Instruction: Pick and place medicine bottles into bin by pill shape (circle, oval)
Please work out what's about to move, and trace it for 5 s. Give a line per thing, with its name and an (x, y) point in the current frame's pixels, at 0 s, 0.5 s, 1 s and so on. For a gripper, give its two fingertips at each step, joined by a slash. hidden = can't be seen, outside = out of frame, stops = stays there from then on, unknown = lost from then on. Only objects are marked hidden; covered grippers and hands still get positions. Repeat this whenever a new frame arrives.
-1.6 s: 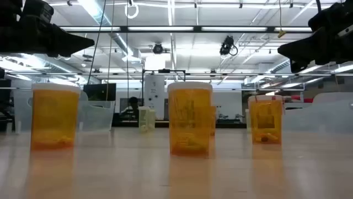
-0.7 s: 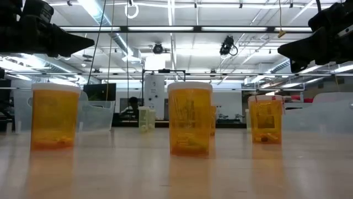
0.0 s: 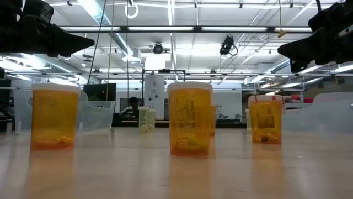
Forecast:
robot's left gripper: (94, 44)/(94, 44) (94, 44)/(94, 43) (94, 37)/(94, 37) (94, 33)/(94, 32) (101, 49)/(101, 48) (108, 64)/(108, 64) (116, 67)/(116, 66) (123, 73)/(123, 71) (133, 79)/(135, 76) (144, 81)/(146, 78) (151, 84)/(154, 79)

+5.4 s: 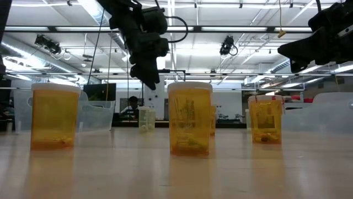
pale translucent pill bottle: (144, 119) (144, 119) (144, 119) (144, 119) (144, 119) (144, 119) (141, 117) (134, 109) (124, 97) (115, 84) (101, 87)
robot's left gripper: (153, 89)/(157, 83) (151, 99)/(155, 93) (151, 107)/(152, 104) (146, 114)/(145, 114) (147, 113)/(144, 114) (146, 113)/(143, 114) (145, 111)/(142, 112) (137, 102)/(135, 103) (128, 85)/(127, 84) (116, 74)/(115, 74) (113, 74)/(112, 74)

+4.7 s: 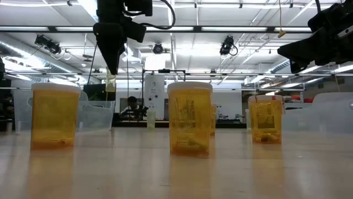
pale translucent pill bottle: (111, 80) (95, 92) (81, 105) (78, 116) (78, 118) stops
robot's left gripper: (114, 74)/(113, 74) (103, 84)/(101, 84) (82, 96)/(81, 97) (76, 108)/(77, 109) (76, 109)/(78, 110) (76, 109)/(78, 110) (83, 101)/(86, 103) (106, 86)/(111, 85) (122, 96)/(127, 95) (135, 110)/(140, 110) (147, 114)/(152, 114)

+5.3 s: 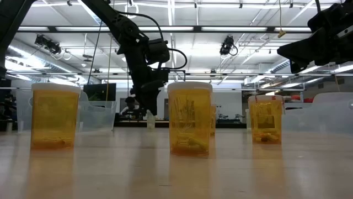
pale translucent pill bottle: (151, 119) (151, 119) (147, 103) (129, 82) (98, 89) (97, 98) (96, 107) (94, 116) stops
robot's left gripper: (150, 113)/(154, 114) (151, 113)/(153, 114) (145, 96)/(148, 96) (128, 77)/(130, 75) (100, 84)/(102, 82) (91, 106)/(93, 106) (93, 108)/(97, 109) (94, 109)/(98, 109) (100, 100)/(105, 101) (109, 91)/(114, 90) (125, 82)/(129, 79)

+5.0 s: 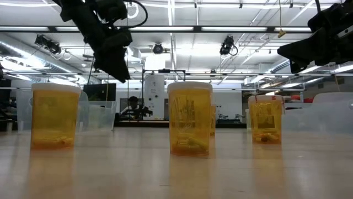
robot's left gripper: (125, 82)/(129, 79) (153, 91)/(157, 91) (175, 96)/(179, 96) (188, 100)/(192, 101) (200, 101)/(204, 101) (208, 101)/(213, 101) (208, 105)/(213, 106) (209, 108)/(213, 110) (206, 110)/(209, 112) stops

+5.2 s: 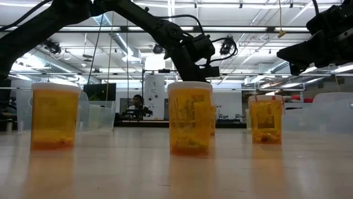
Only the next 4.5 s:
small amber pill bottle: hidden hidden hidden hidden hidden hidden hidden (141, 97) (124, 87) (98, 88)
robot's left gripper: (207, 110)/(208, 111) (206, 110)/(207, 112) (205, 101)/(206, 102) (199, 97)/(199, 97) (186, 100)/(187, 100) (176, 98)/(177, 98) (163, 96)/(164, 95) (148, 91)/(147, 90) (130, 77)/(129, 77) (103, 77)/(103, 77)

